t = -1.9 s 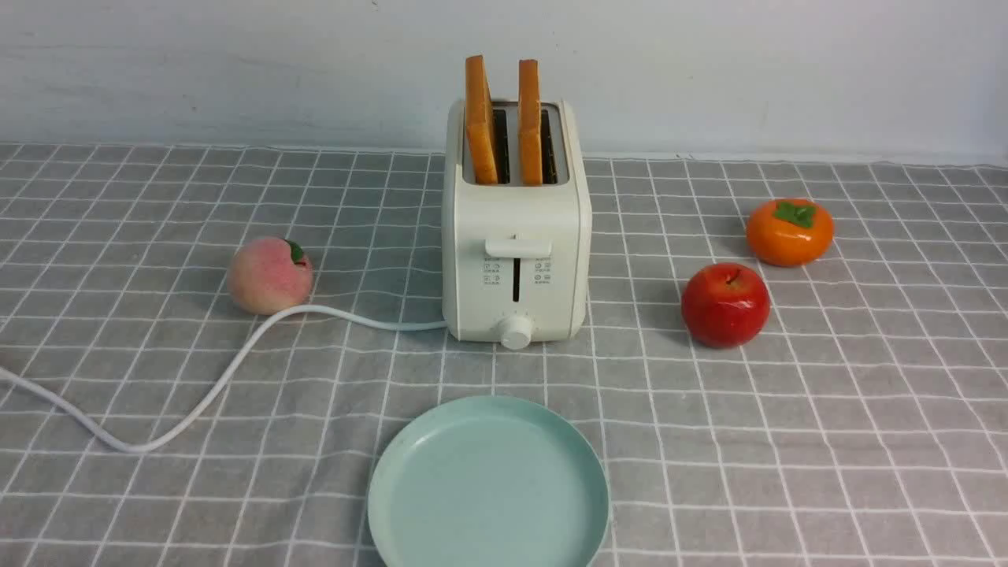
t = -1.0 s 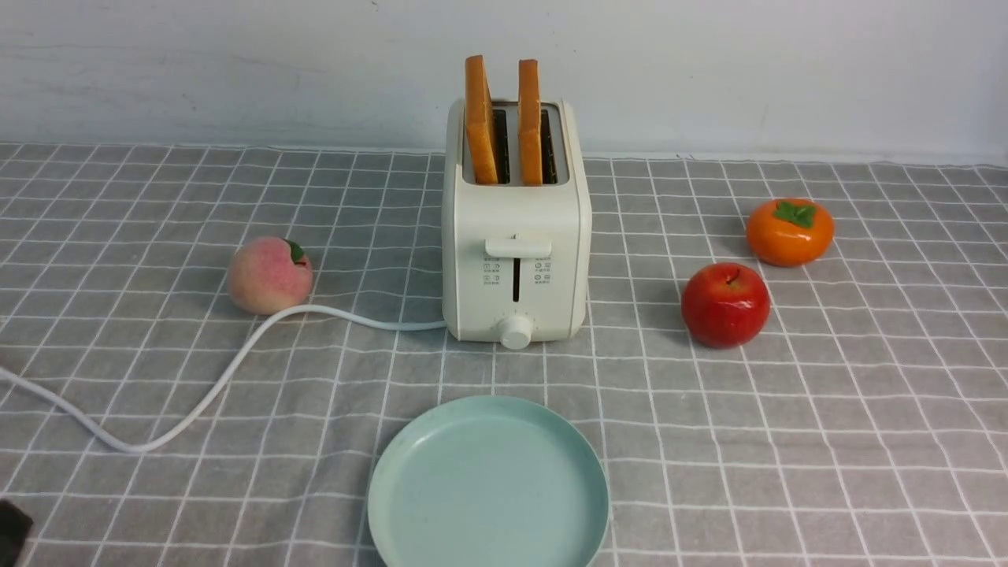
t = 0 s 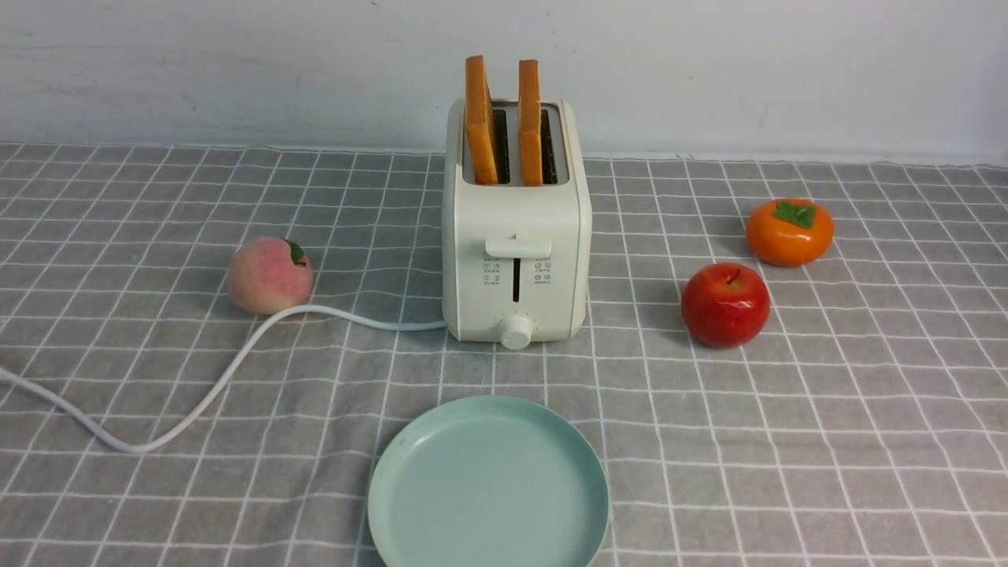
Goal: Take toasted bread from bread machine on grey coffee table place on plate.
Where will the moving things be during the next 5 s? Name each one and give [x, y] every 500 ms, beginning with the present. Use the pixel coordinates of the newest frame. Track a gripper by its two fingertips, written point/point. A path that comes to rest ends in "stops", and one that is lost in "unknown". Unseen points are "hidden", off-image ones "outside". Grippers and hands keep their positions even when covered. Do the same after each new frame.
toasted bread slice: [482, 139] [482, 139] [482, 139] [482, 139] [482, 139] [477, 115] [409, 50] [515, 444] [526, 469] [516, 477] [506, 485]
robot's left gripper: outside [148, 315]/[148, 315] [329, 251]/[329, 251] [438, 97]/[438, 97] [452, 103]/[504, 92] [471, 82]/[480, 81] outside [482, 401]/[491, 399] [475, 446]/[502, 441] [296, 454]/[308, 455] [144, 446]/[144, 446]
robot's right gripper: outside outside outside outside outside outside outside outside outside [818, 449]/[831, 448] [600, 146]/[662, 151]

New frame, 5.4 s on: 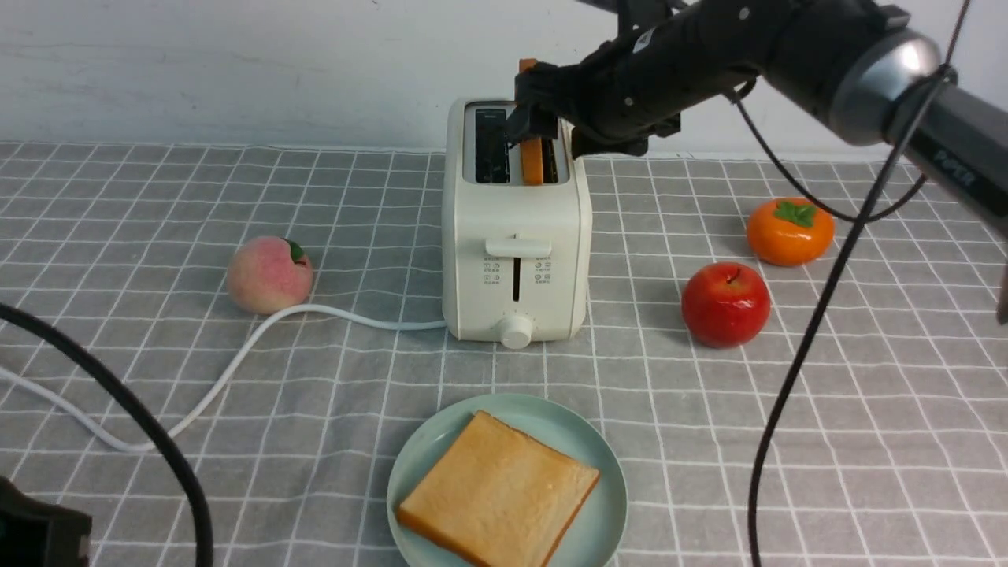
toasted bread slice: [498, 491] [498, 491] [498, 491] [487, 495] [473, 498] stops
toasted bread slice: [531, 139] [585, 89] [597, 140] [512, 400] [501, 460] [509, 469] [517, 477] stops
pale green plate: [507, 488] [507, 488] [507, 488] [497, 489] [482, 490] stops
robot's left gripper: [68, 534]/[68, 534] [68, 524]/[68, 524] [92, 458]/[92, 458] [97, 492]/[97, 492] [97, 490]/[97, 490] [102, 476]/[102, 476] [123, 412]/[123, 412] [163, 395]/[163, 395] [167, 403]/[167, 403] [158, 402]/[160, 402] [13, 563]/[18, 562]
robot's right gripper: [514, 133]/[572, 144] [556, 67]/[569, 67] [633, 73]/[648, 73] [533, 403]/[544, 405] [524, 444]/[555, 447] [645, 330]/[691, 314] outside outside outside stops

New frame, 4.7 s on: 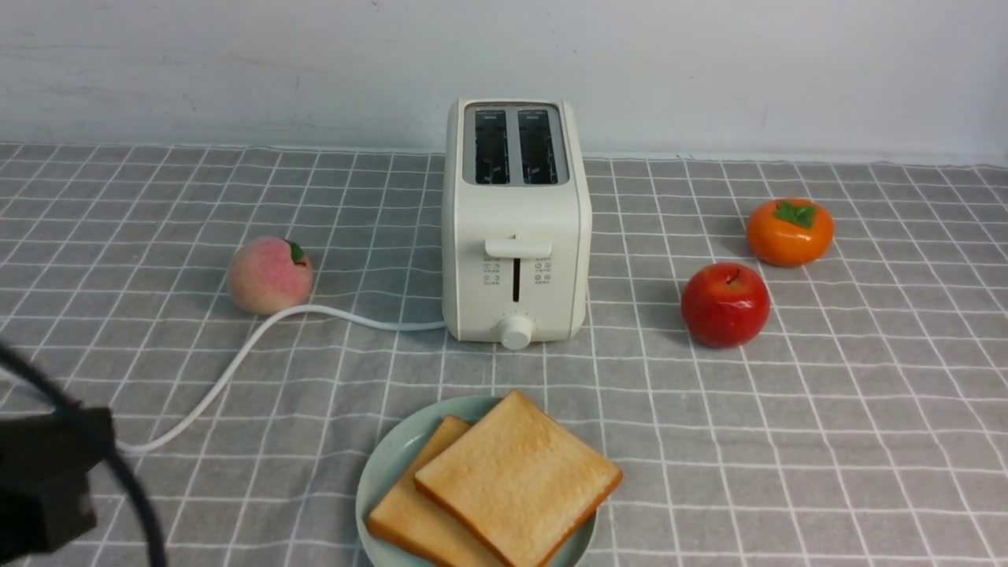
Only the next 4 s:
robot's left gripper: [99, 428]/[102, 428] outside outside stops

